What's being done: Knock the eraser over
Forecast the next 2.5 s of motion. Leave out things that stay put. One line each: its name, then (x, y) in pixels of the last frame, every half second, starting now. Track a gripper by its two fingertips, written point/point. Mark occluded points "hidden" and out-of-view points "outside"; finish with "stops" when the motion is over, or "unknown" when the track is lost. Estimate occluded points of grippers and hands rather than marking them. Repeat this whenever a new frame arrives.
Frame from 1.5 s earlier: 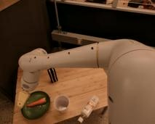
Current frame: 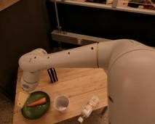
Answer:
robot's right gripper: (19, 106)/(31, 88) (20, 105)/(29, 90) (24, 97)/(27, 94) (35, 92)/(36, 91) (38, 88)/(38, 88) (41, 80)/(42, 79)

